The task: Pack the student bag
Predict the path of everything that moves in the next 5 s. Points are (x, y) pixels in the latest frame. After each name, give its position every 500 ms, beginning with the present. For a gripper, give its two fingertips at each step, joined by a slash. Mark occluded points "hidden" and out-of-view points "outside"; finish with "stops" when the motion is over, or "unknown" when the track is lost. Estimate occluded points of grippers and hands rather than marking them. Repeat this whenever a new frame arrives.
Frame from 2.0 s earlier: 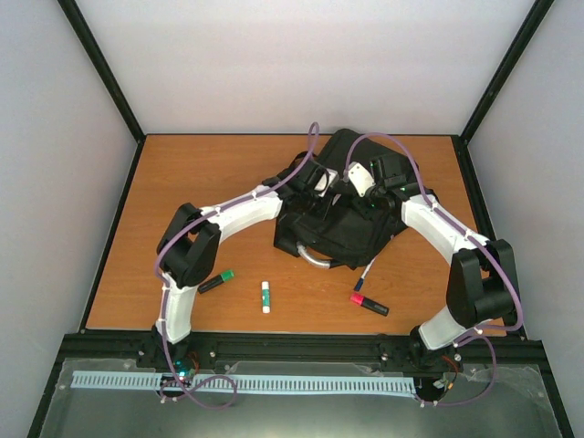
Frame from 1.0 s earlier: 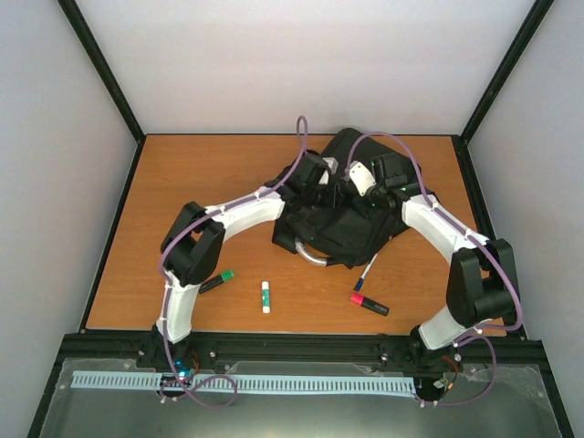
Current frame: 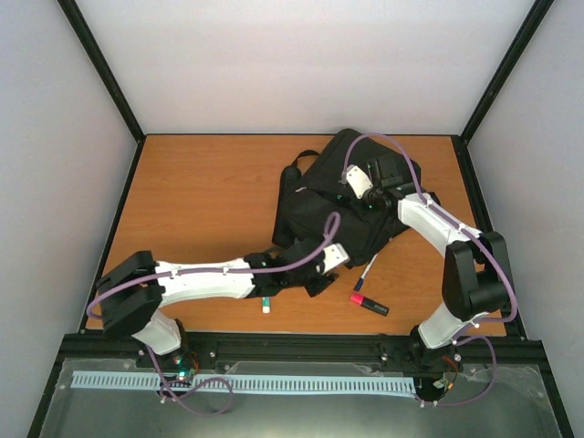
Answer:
black highlighter with pink cap: (370, 304) (370, 304) (370, 304) (370, 304) hidden (306, 298) hidden hidden hidden hidden hidden
robot's left gripper: (328, 262)/(338, 277) (364, 282)/(368, 301) (370, 292)/(373, 311) (372, 302)/(373, 312) (332, 299)/(336, 308) (299, 289)/(306, 297) (286, 292)/(298, 304) (283, 300)/(292, 309) (284, 299)/(291, 306) (300, 249)/(309, 255) (313, 225)/(321, 229)

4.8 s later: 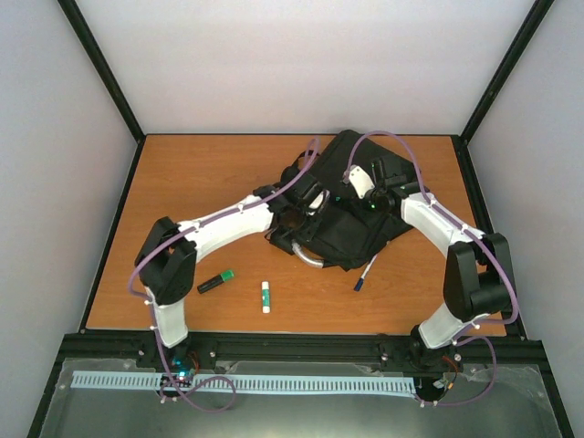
robot's left gripper: (308, 226)/(317, 231) (322, 219)/(329, 223) (329, 208)/(337, 212) (319, 208)/(334, 214) (313, 218)/(318, 220) (323, 219)/(323, 219) (338, 199)/(339, 200) (340, 200)/(342, 200) (328, 191)/(336, 193) (320, 252)/(332, 257) (334, 289)/(347, 299)

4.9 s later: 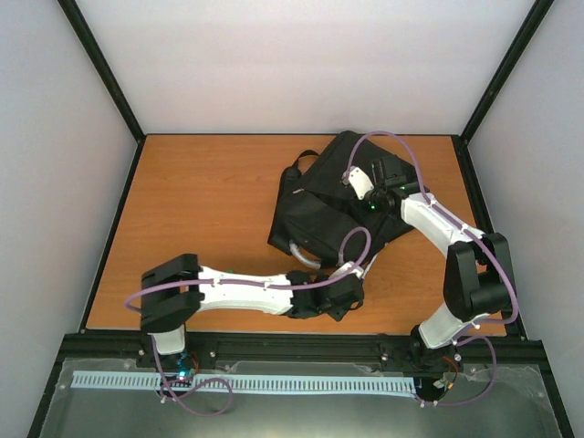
white pen with blue cap: (366, 273) hidden hidden hidden hidden hidden (291, 306) (305, 280) (313, 243) (319, 222) (323, 207)
robot's left gripper: (335, 288)/(348, 298) (350, 287)/(364, 297) (355, 283)/(364, 289) (354, 288)/(358, 290) (291, 313)/(294, 316) (281, 305)/(291, 312) (291, 301)/(295, 304) (304, 283)/(307, 284) (313, 234)/(316, 235) (326, 206)/(329, 207) (303, 209)/(318, 213)

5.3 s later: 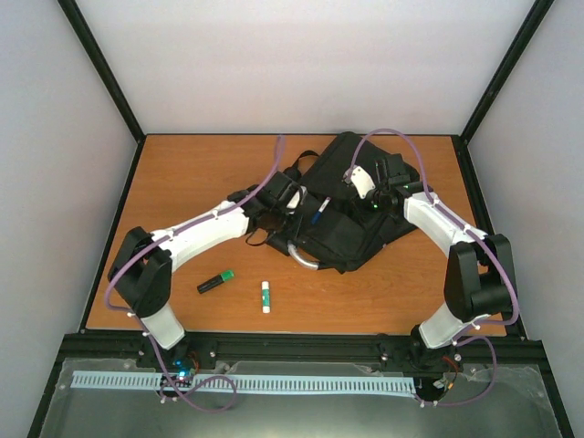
robot's left gripper: (293, 226)/(303, 229) (306, 227)/(310, 228) (327, 204)/(329, 205) (330, 202)/(333, 203) (283, 206)/(307, 210) (280, 214)/(299, 212) (289, 240)/(310, 243) (246, 270)/(269, 269) (245, 297)/(266, 301) (249, 300)/(268, 304) (257, 302)/(268, 305)

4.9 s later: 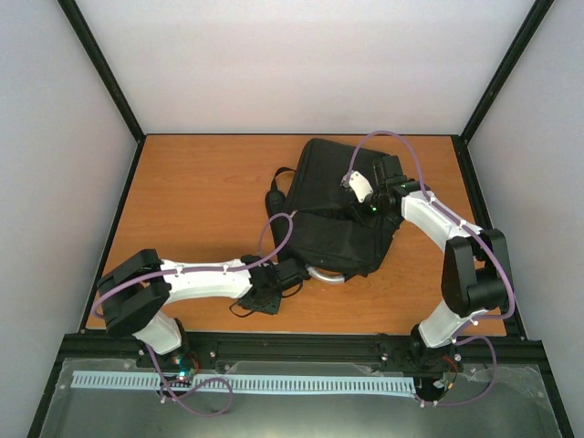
white and green glue stick: hidden hidden hidden (327, 233) (334, 217) hidden (328, 213) hidden hidden (331, 199) (331, 199)
robot's left gripper: (256, 302)/(269, 305) (260, 301)/(267, 303) (283, 270)/(290, 272) (324, 241)/(331, 243) (335, 219)/(341, 220) (322, 218)/(338, 221) (320, 234)/(324, 235) (327, 225)/(327, 225) (333, 211)/(333, 211) (322, 213)/(329, 214) (257, 243)/(283, 249)

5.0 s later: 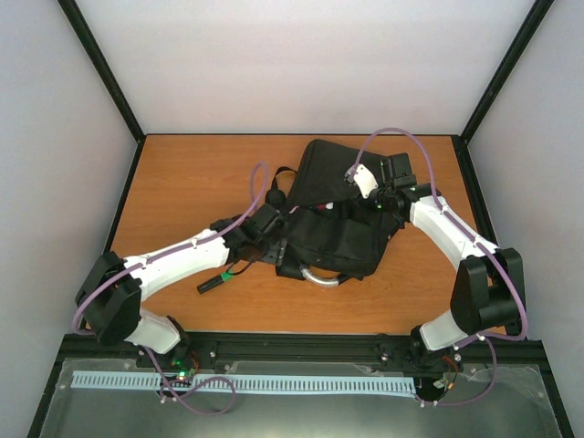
black highlighter with green cap: (215, 281) (215, 281) (215, 282) (217, 283) (223, 283) (227, 280) (244, 282) (269, 288) stops
robot's left gripper: (254, 245)/(280, 251) (209, 263)/(244, 263) (196, 276)/(229, 267) (205, 283)/(237, 273) (222, 287)/(244, 279) (222, 284)/(237, 280) (238, 283)/(248, 282) (263, 287)/(277, 291) (255, 293)/(270, 298) (257, 297)/(267, 300) (257, 298)/(267, 300)

